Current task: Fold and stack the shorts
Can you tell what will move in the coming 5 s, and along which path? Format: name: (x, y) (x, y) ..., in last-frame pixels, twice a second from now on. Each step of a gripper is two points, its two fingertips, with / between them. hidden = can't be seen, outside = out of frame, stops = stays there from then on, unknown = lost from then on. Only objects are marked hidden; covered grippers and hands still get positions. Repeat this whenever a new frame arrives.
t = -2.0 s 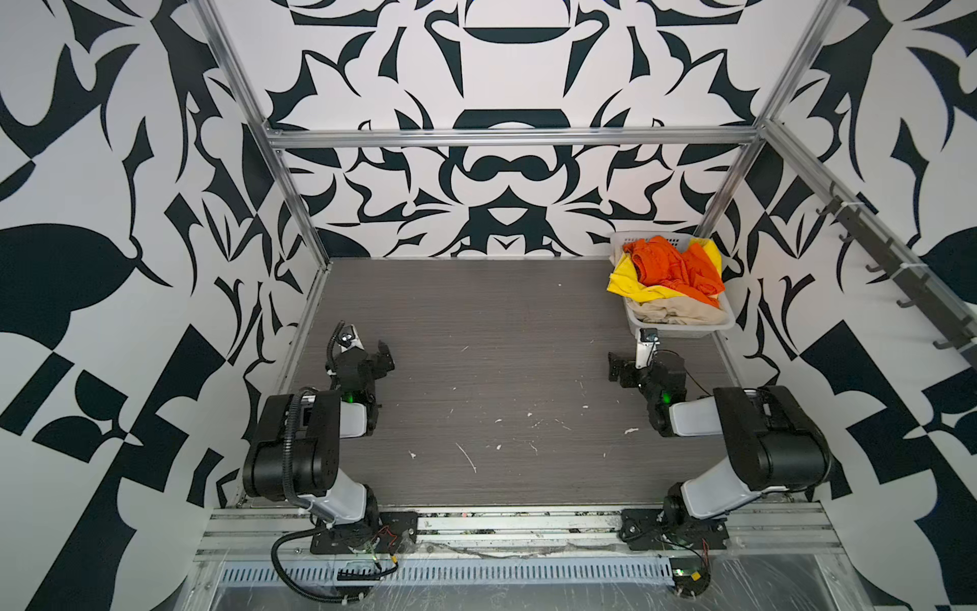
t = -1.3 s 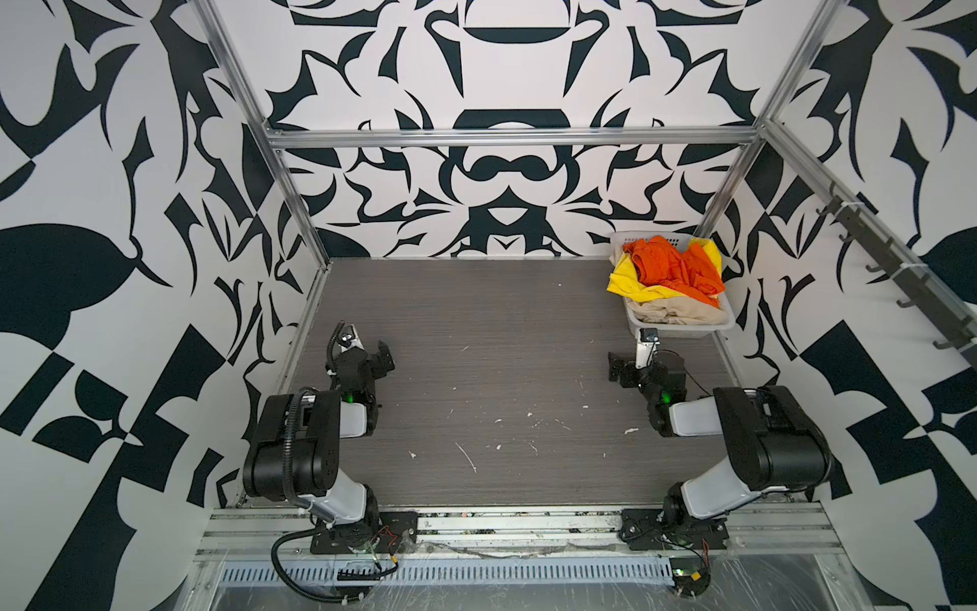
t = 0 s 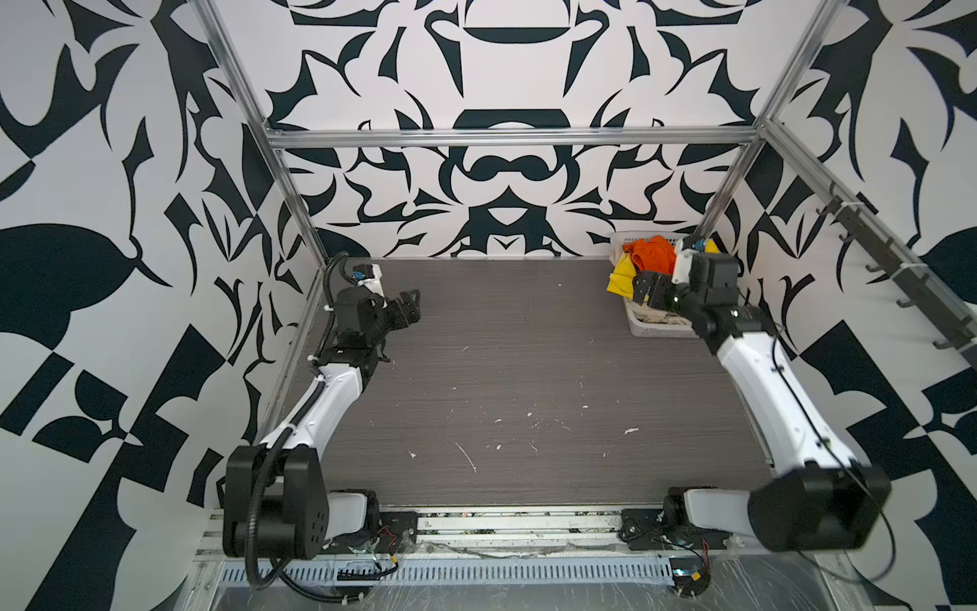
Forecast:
orange shorts: (673, 267) (673, 267) (671, 264) (669, 249) (670, 212) (641, 215) (565, 297) (489, 334) (490, 338) (508, 347) (510, 348)
robot's left gripper: (389, 299)/(418, 292) (406, 309)/(433, 302) (411, 307)/(437, 298) (414, 304)/(440, 296) (411, 293)/(439, 288) (399, 284)/(430, 280) (389, 300)/(421, 294) (357, 315)/(394, 301) (373, 328)/(407, 317) (416, 348)/(440, 337) (483, 359)/(500, 352)
robot's right gripper: (636, 280)/(677, 288) (630, 256)/(663, 264) (642, 253)/(648, 254) (682, 191)/(682, 191) (707, 136)/(708, 136) (715, 80)/(716, 80) (593, 149)/(593, 149) (447, 239)/(447, 239) (556, 299)/(570, 303) (537, 337)/(563, 337) (555, 359)/(576, 371)

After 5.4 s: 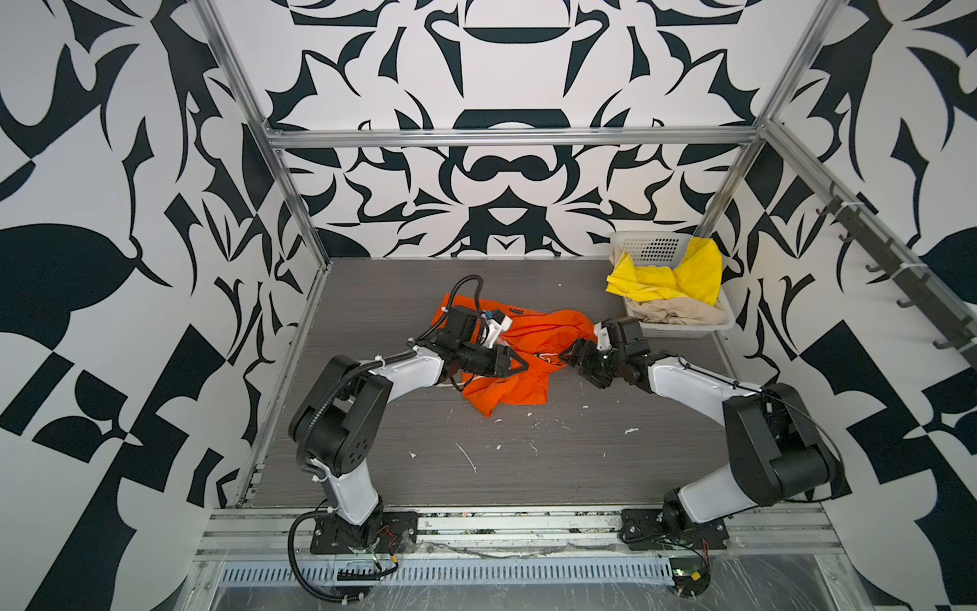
orange shorts: (511, 348) (521, 359) (521, 359) (519, 356) (509, 320) (516, 298) (527, 289) (481, 318) (496, 341) (508, 345) (508, 345)
robot's left gripper: (519, 368)/(529, 368) (525, 380)/(541, 388) (492, 376)/(513, 379) (475, 366)/(497, 367) (463, 337)/(488, 343) (461, 342)/(486, 350) (465, 343)/(489, 353) (426, 338)/(456, 343) (424, 345)/(452, 347) (444, 358)/(469, 366) (427, 360)/(457, 367)
robot's right gripper: (560, 356)/(578, 370) (572, 373)/(591, 387) (541, 407)/(564, 421) (532, 383)/(533, 384) (519, 260)/(520, 260) (515, 240)/(517, 240) (526, 208)/(527, 208) (463, 242)/(464, 242) (546, 276)/(547, 277) (561, 297)/(563, 298) (557, 301)/(558, 302)

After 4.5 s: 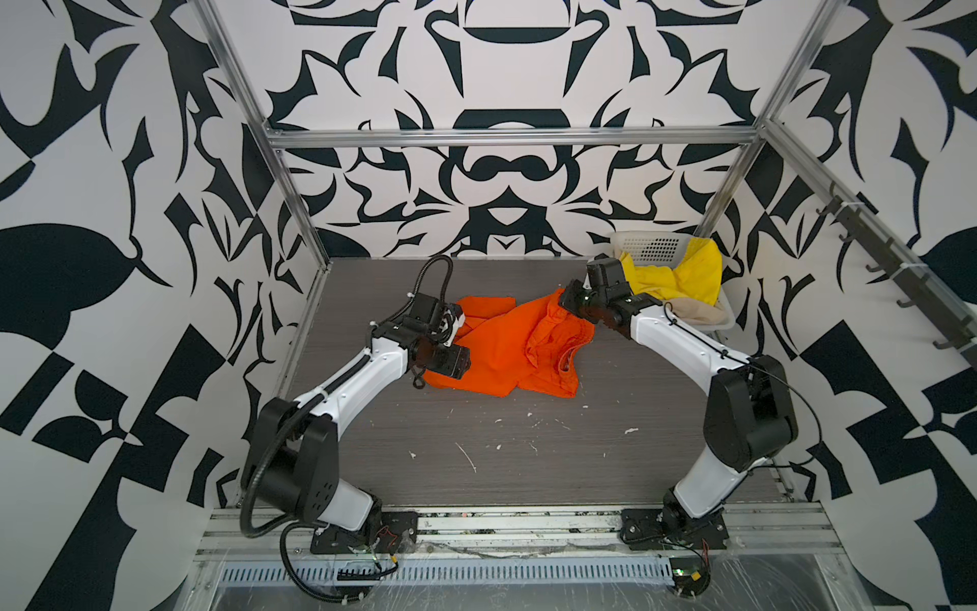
orange shorts: (508, 345) (508, 345) (508, 345) (506, 356) (505, 361) (505, 362) (505, 362) (505, 362) (509, 354) (517, 335) (520, 319)
robot's left gripper: (444, 358)/(469, 366) (427, 360)/(457, 367) (440, 363)/(444, 363) (431, 318)/(442, 321) (419, 327)/(442, 329) (422, 411)/(437, 399) (427, 415)/(441, 402) (422, 425)/(437, 410) (430, 415)/(434, 411) (412, 372)/(413, 372) (338, 293)/(339, 292)
robot's right gripper: (561, 297)/(563, 298) (557, 301)/(558, 302) (558, 304)/(560, 305) (571, 320)/(572, 321) (572, 334)/(573, 334) (573, 336)/(574, 337) (574, 336)/(575, 336) (574, 336)/(575, 337) (575, 336)/(576, 337) (580, 326)/(581, 327) (617, 257)/(618, 257)

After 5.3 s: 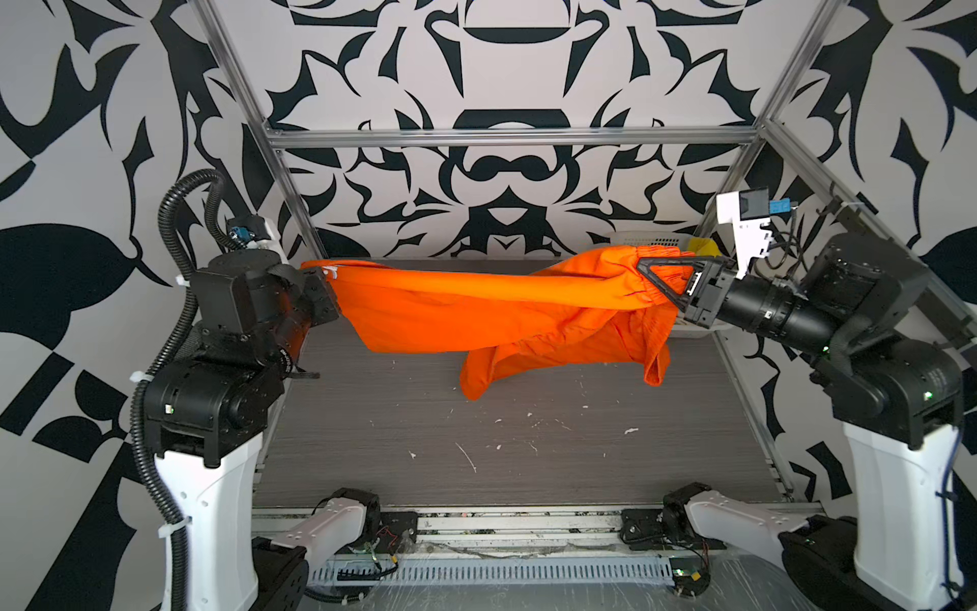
orange shorts: (516, 312) (504, 326) (462, 238) (480, 323) (487, 359) (487, 365) (495, 372) (511, 390) (514, 394) (514, 394) (478, 391)
robot's left gripper: (309, 273)/(311, 272) (338, 243)/(340, 243) (306, 235)/(308, 234) (355, 365)/(356, 365) (355, 399)/(372, 383) (398, 374)/(411, 361) (405, 403)/(416, 390) (395, 372)/(408, 358) (412, 375)/(424, 363) (416, 367)/(417, 366) (371, 362)/(378, 355)
robot's right gripper: (639, 261)/(640, 261) (559, 224)/(560, 225) (553, 203)/(554, 203) (554, 358)/(555, 358) (582, 389)/(601, 399) (536, 383)/(553, 387) (552, 418)/(571, 423) (562, 392)/(583, 397) (552, 395)/(572, 399) (557, 405)/(576, 409) (537, 398)/(557, 401)

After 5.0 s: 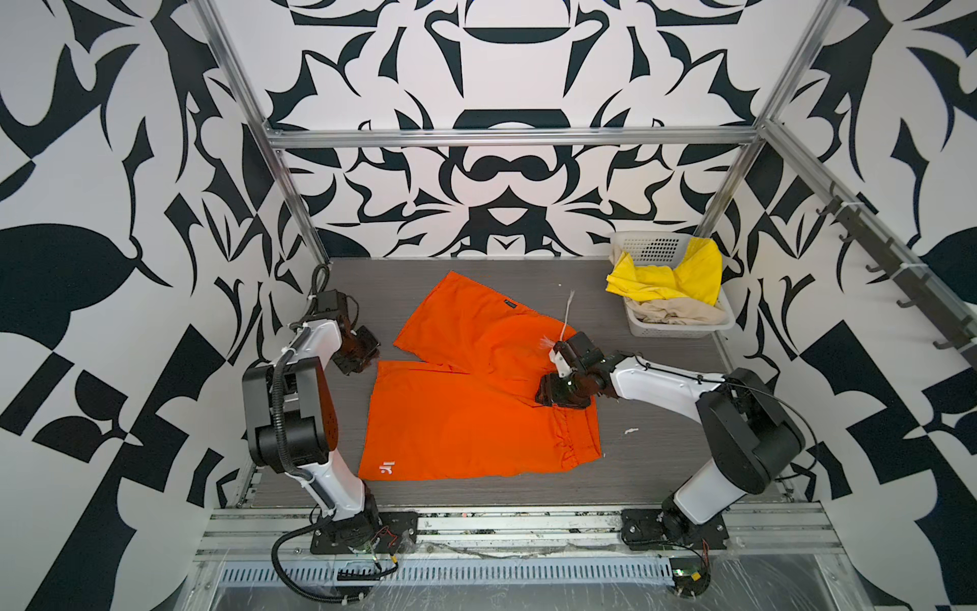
orange shorts: (478, 391) (478, 391) (478, 391) (477, 391) (477, 390) (478, 385) (480, 380) (480, 376) (481, 371) stops
robot's left gripper: (371, 362)/(378, 355) (405, 321)/(416, 314) (503, 310)/(513, 307) (579, 331)/(588, 331) (580, 341)/(589, 342) (568, 322)/(581, 321) (527, 293)/(542, 291) (452, 329)/(466, 324) (430, 325)/(445, 319) (420, 362)/(436, 355) (423, 368)/(438, 361)
robot's right gripper: (537, 398)/(557, 401) (573, 355)/(595, 362) (580, 398)/(600, 406) (575, 423)/(587, 429) (569, 431)/(578, 435) (568, 427)/(583, 432) (550, 392)/(568, 397) (553, 385)/(570, 390) (561, 367)/(580, 373) (590, 414)/(613, 428) (584, 412)/(593, 419)

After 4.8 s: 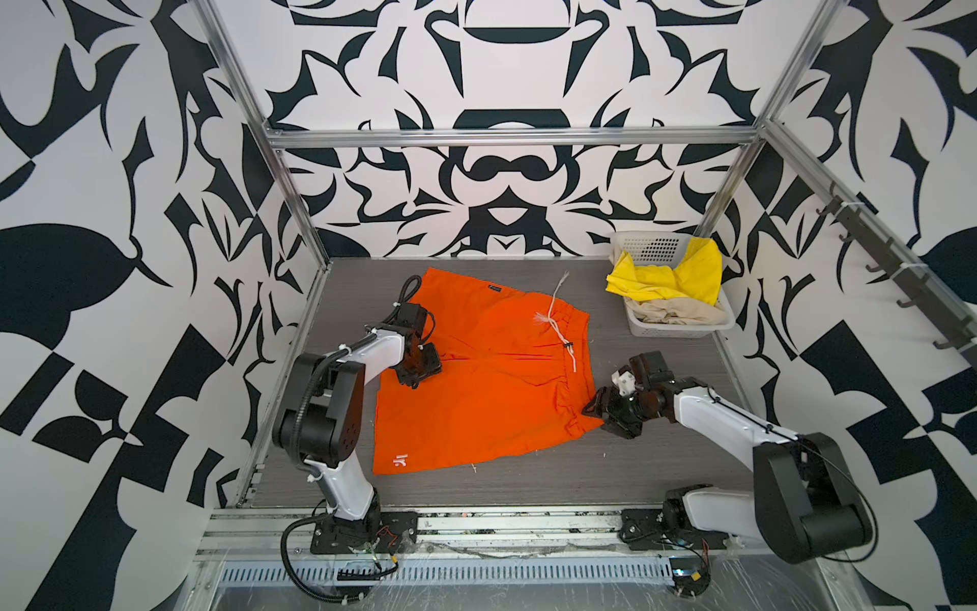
orange shorts: (481, 371) (485, 356) (492, 354) (493, 354) (493, 354) (495, 356) (498, 360) (499, 362) (495, 348) (496, 341) (496, 330)
robot's left gripper: (421, 377)/(436, 370) (427, 348)/(441, 342) (409, 371)/(424, 360) (379, 428)/(391, 412) (380, 438)/(389, 424) (384, 431)/(384, 430) (363, 413)/(363, 412) (340, 381)/(341, 380) (357, 304)/(358, 303) (389, 263)/(390, 263) (392, 250)/(393, 249)
robot's right gripper: (583, 412)/(601, 426) (592, 405)/(593, 406) (596, 404)/(596, 405) (596, 406)/(597, 407) (596, 406)/(596, 407) (597, 408)/(598, 408) (599, 426)/(600, 427) (596, 423)/(596, 423) (593, 386)/(594, 386) (597, 379)/(598, 379) (600, 373)/(601, 374)

